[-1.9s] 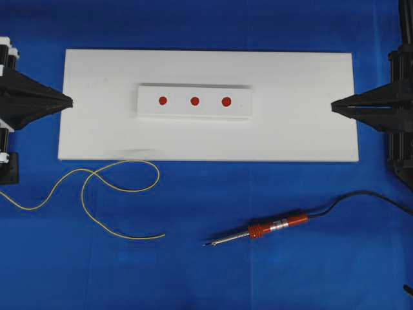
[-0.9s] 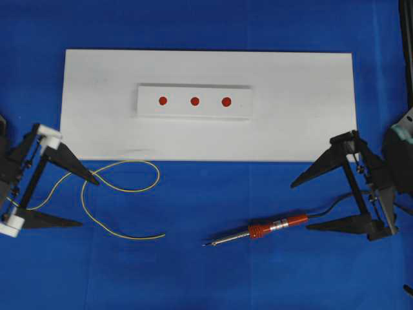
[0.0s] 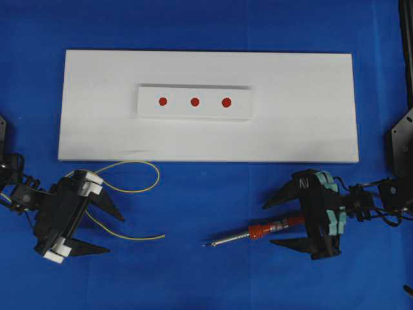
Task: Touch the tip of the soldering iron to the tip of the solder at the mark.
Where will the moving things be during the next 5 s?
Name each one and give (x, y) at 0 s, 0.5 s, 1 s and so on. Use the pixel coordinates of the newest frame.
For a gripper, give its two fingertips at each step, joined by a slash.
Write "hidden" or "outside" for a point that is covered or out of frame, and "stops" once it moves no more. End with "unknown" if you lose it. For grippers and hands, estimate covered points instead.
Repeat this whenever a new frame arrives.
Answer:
red-handled soldering iron: (263, 230) (263, 230) (267, 226) (272, 222) (271, 185) (268, 141) (267, 101) (266, 95) stops
yellow solder wire: (97, 196) (97, 196) (97, 196) (97, 197) (98, 183) (98, 165) (98, 147) (97, 144) (94, 146) (91, 147) (90, 149)
robot's left gripper: (122, 220)/(104, 255) (125, 229)/(114, 250) (121, 237)/(119, 241) (122, 239)/(120, 243) (113, 225)/(111, 229) (139, 169)/(138, 173) (146, 107)/(147, 111) (143, 106)/(144, 110) (133, 113)/(133, 117) (127, 116)/(128, 120) (128, 121)/(128, 125)
robot's right gripper: (275, 246)/(268, 205) (271, 239)/(266, 208) (269, 226)/(268, 221) (276, 228)/(275, 223) (285, 216)/(284, 210) (274, 164)/(274, 159) (271, 107)/(273, 102) (269, 104)/(271, 99) stops

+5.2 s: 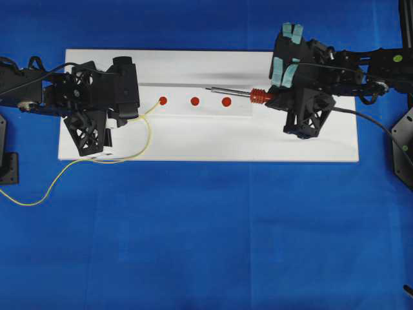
red-handled soldering iron: (264, 97) (247, 97) (229, 99) (221, 101) stops
robot's left gripper: (128, 122)/(129, 125) (130, 122)/(131, 125) (133, 119)/(133, 123) (132, 118)/(133, 122) (133, 117)/(133, 121) (134, 116)/(135, 120) (134, 116)/(135, 120) (134, 116)/(134, 120) (134, 116)/(135, 119) (134, 116)/(134, 120) (119, 112)/(119, 116)
robot's right gripper: (267, 106)/(268, 101) (248, 105)/(250, 101) (230, 107)/(231, 103) (224, 111)/(225, 106) stops

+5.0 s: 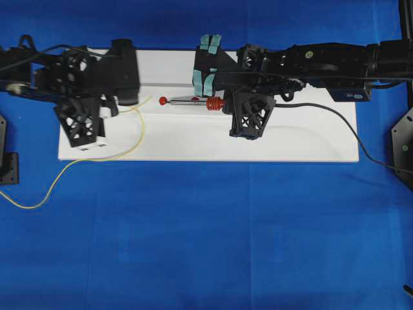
red-handled soldering iron: (219, 104) (221, 102) (235, 101) (252, 100) (259, 100) (260, 100) (259, 103) (257, 106) (253, 108) stops
yellow solder wire: (85, 147) (81, 148) (82, 148) (84, 147) (93, 147) (99, 147) stops
robot's left gripper: (119, 112)/(119, 116) (111, 111)/(112, 115) (111, 111)/(112, 115) (116, 111)/(117, 115) (154, 116)/(154, 120) (170, 117)/(170, 121) stops
robot's right gripper: (223, 112)/(224, 107) (223, 112)/(224, 107) (252, 111)/(253, 106) (264, 110)/(265, 105) (263, 109)/(265, 104) (265, 110)/(267, 105) (264, 110)/(266, 105) (259, 115)/(261, 110) stops

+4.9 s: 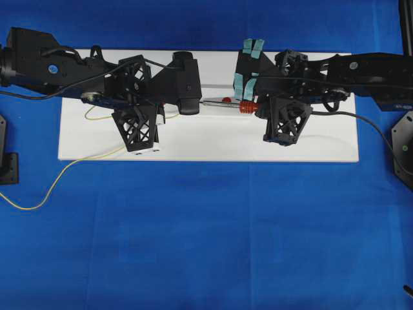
red-handled soldering iron: (252, 108) (252, 108) (252, 108) (252, 108) (252, 108) (256, 105) (262, 101) (290, 102) stops
yellow solder wire: (99, 147) (100, 147) (100, 147) (98, 146) (97, 146) (94, 145) (91, 145) (92, 145) (100, 145) (109, 146) (112, 147)
robot's left gripper: (167, 118)/(168, 122) (168, 118)/(169, 122) (168, 118)/(169, 122) (168, 118)/(169, 122) (163, 117)/(163, 120) (144, 113)/(144, 117) (145, 113)/(146, 117) (146, 112)/(147, 116) (171, 111)/(172, 115) (200, 115)/(200, 119) (201, 119)/(202, 123)
robot's right gripper: (256, 115)/(258, 111) (257, 115)/(258, 111) (257, 115)/(258, 111) (257, 116)/(258, 111) (257, 115)/(258, 111) (256, 115)/(257, 110) (261, 112)/(262, 107) (298, 111)/(300, 107) stops

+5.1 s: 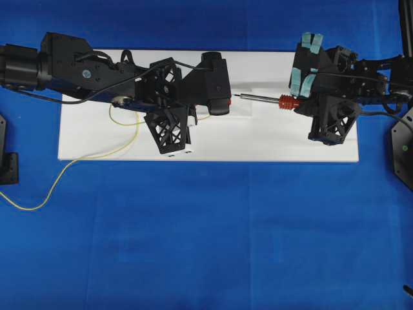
red-handled soldering iron: (292, 103) (288, 106) (286, 107) (285, 108) (285, 108) (285, 108) (285, 108) (285, 108) (284, 108) (288, 106) (299, 102)
yellow solder wire: (112, 147) (112, 148) (112, 148) (112, 147) (112, 147) (112, 147) (112, 147) (112, 147) (108, 145) (101, 142) (97, 141)
robot's left gripper: (201, 120)/(201, 124) (200, 120)/(200, 124) (200, 120)/(200, 123) (200, 119)/(201, 123) (201, 118)/(201, 122) (201, 118)/(201, 122) (201, 118)/(201, 122) (201, 118)/(201, 122) (195, 111)/(196, 115) (170, 105)/(170, 110) (160, 107)/(161, 111)
robot's right gripper: (297, 112)/(298, 107) (292, 114)/(293, 109) (289, 116)/(291, 111) (289, 116)/(291, 111) (289, 116)/(290, 111) (289, 116)/(290, 111) (289, 116)/(291, 112) (289, 116)/(290, 111) (288, 116)/(289, 111) (288, 116)/(289, 111) (309, 110)/(310, 105)

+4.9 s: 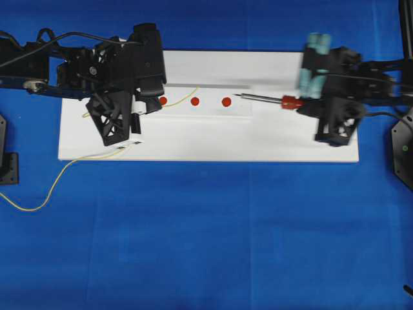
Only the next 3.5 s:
red-handled soldering iron: (295, 103) (313, 99) (297, 139) (277, 204) (264, 234) stops
yellow solder wire: (97, 141) (94, 141) (89, 159) (92, 182) (94, 193) stops
robot's left gripper: (164, 106)/(164, 111) (152, 104)/(152, 108) (133, 157)/(133, 161) (116, 218)/(115, 222) (126, 232)/(125, 235) (130, 222)/(117, 260) (120, 173)/(107, 215) (87, 82)/(88, 126)
robot's right gripper: (300, 112)/(301, 107) (315, 108)/(317, 103) (302, 150)/(302, 145) (283, 218)/(282, 213) (268, 241)/(267, 235) (270, 261)/(262, 220) (280, 204)/(274, 161) (321, 124)/(324, 79)

